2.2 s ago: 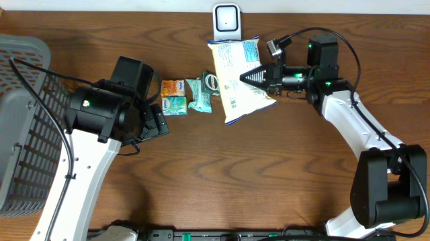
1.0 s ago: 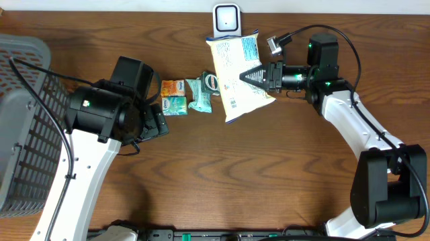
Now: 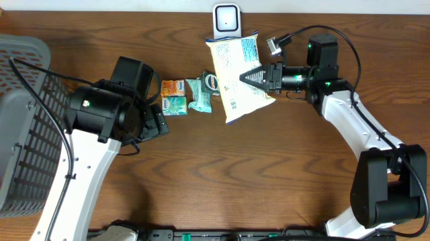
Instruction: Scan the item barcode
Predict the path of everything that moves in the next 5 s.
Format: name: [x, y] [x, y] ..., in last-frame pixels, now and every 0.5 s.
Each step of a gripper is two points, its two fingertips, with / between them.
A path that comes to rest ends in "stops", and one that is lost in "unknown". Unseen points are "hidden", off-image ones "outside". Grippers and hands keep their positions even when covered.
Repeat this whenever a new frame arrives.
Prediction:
yellow and white snack bag: [240, 76] [250, 93] [278, 107] [288, 112] [277, 112] [269, 112] [268, 112] [262, 106] [252, 70] [237, 20] [231, 7]
robot's right gripper: [241, 78]/[241, 78] [245, 91]/[245, 91] [283, 101]/[283, 101] [285, 105]/[289, 105] [240, 113]/[259, 108] [259, 104]/[291, 100] [257, 121]/[287, 120] [268, 123]/[268, 123] [256, 76]/[256, 76] [236, 21]/[237, 21] [225, 6]/[225, 6]

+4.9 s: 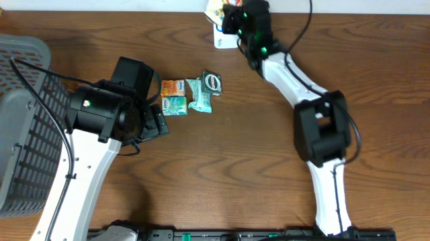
yellow and white snack bag: [222, 6] [264, 10] [306, 14] [351, 27] [401, 51] [411, 56] stops
robot's right gripper: [226, 6]/[227, 6] [227, 6]/[228, 6] [271, 13]/[272, 13] [373, 37]/[375, 37] [378, 61]/[409, 69] [293, 57]/[316, 60] [212, 85]/[237, 77] [186, 99]/[208, 89] [182, 102]/[202, 95] [197, 109]/[216, 102] [207, 106]/[224, 100]

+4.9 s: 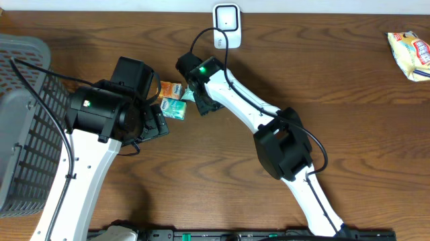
light teal wipes packet: [197, 94] hidden hidden [199, 95] [199, 96] [199, 96] [200, 103] [205, 114] stops
robot's right gripper: [208, 108]/[226, 102] [194, 100]/[212, 90] [197, 106]/[214, 91] [192, 97]/[209, 82] [197, 108]/[212, 95] [200, 106]/[212, 95] [198, 112]/[207, 106] [211, 110]/[218, 110] [219, 118]/[228, 117] [208, 112]/[222, 104] [198, 122]/[211, 111]

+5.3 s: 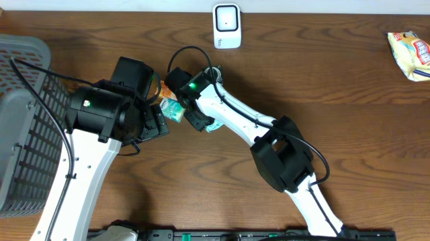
light teal wipes packet: [205, 114] [208, 114] [210, 114] [228, 116] [225, 124] stops
robot's right gripper: [202, 123]/[213, 113] [206, 125]/[214, 119] [209, 121]/[216, 120] [227, 123]/[230, 125] [259, 122]/[265, 128] [254, 122]/[261, 127] [229, 123]/[236, 125] [229, 124]/[234, 125] [229, 121]/[234, 120] [222, 129]/[228, 127] [215, 132]/[220, 130]

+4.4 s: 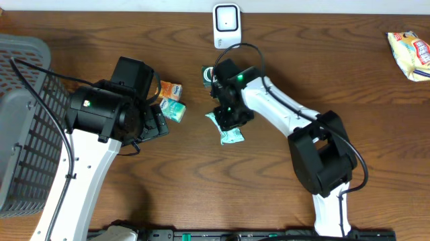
robot's right gripper: [222, 129]/[227, 127] [218, 130]/[222, 128] [215, 134]/[220, 132] [216, 127]/[224, 124] [219, 122]/[233, 117] [215, 124]/[227, 118] [221, 131]/[228, 127] [225, 129]/[225, 129] [228, 116]/[228, 116] [214, 128]/[228, 121] [216, 132]/[232, 123]

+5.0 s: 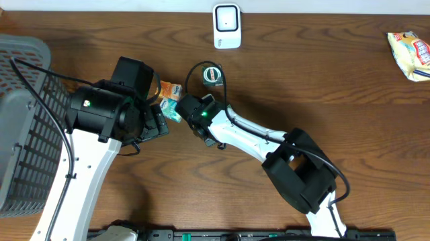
light teal wipes packet: hidden [228, 123] [236, 127] [249, 134] [252, 135] [252, 135] [262, 135] [270, 136] stops
robot's right gripper: [216, 132]/[232, 123] [228, 125]/[228, 125] [231, 121]/[231, 121] [254, 133]/[262, 137] [263, 127]/[275, 129] [253, 135]/[264, 134] [267, 134]/[276, 133] [267, 127]/[279, 124] [254, 142]/[267, 138] [261, 141]/[275, 138] [271, 139]/[271, 139]

